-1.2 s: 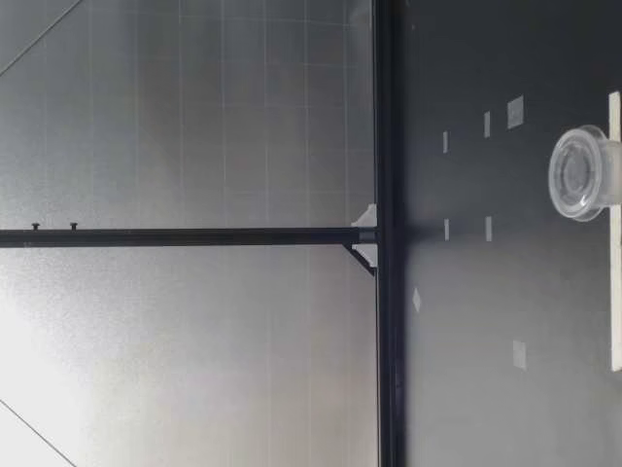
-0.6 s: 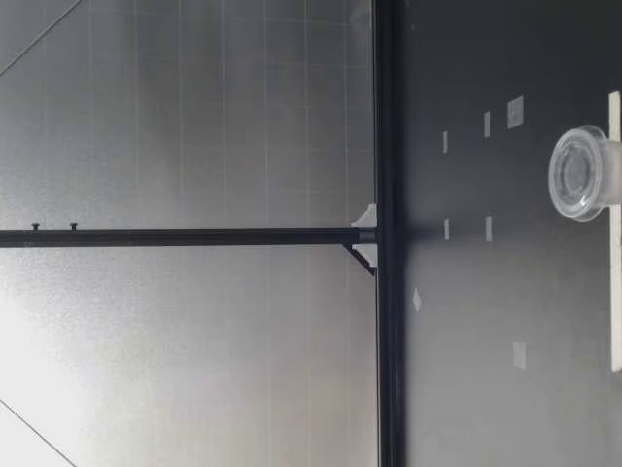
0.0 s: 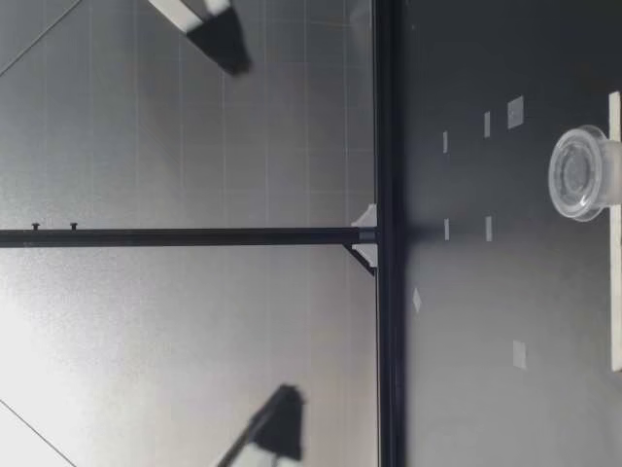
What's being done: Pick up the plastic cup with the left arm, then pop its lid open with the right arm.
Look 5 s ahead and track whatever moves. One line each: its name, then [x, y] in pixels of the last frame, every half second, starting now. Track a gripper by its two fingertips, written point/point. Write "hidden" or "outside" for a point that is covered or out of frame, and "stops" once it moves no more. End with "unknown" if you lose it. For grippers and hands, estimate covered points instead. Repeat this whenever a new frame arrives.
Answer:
clear plastic cup with lid: [586, 173] [586, 173] [586, 173] [586, 173] [586, 172] [585, 164] [589, 157] [532, 167] [376, 189] [206, 214] [203, 217]
robot's left gripper: [268, 411]/[272, 427] [407, 336]/[438, 351] [515, 281]/[578, 290] [549, 247]/[620, 252] [556, 218]/outside [560, 214]/outside [561, 204]/outside [571, 192]/[620, 187] [396, 222]/[416, 223] [216, 248]/[227, 248] [224, 243]/[234, 243]
robot's right gripper: [216, 58]/[216, 58] [393, 115]/[393, 115] [474, 130]/[474, 130] [514, 135]/[514, 135] [534, 143]/[534, 143] [549, 126]/[549, 126] [561, 123]/[561, 123] [562, 123]/[562, 123] [343, 51]/[362, 46] [111, 136]/[264, 162] outside/[10, 133]

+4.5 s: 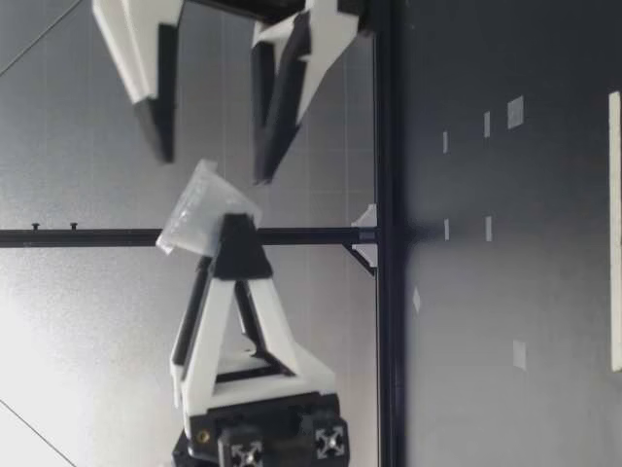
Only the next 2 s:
clear plastic cup with lid: [206, 214] [203, 217] [200, 221] [198, 227] [195, 232]
robot's left gripper: [216, 248]/[227, 248] [224, 243]/[234, 243] [183, 262]/[173, 262] [194, 264]/[189, 264] [212, 257]/[209, 257]
robot's right gripper: [111, 136]/[264, 162] outside/[10, 133] [84, 107]/[120, 143] [102, 101]/[135, 137] [114, 104]/[144, 140]

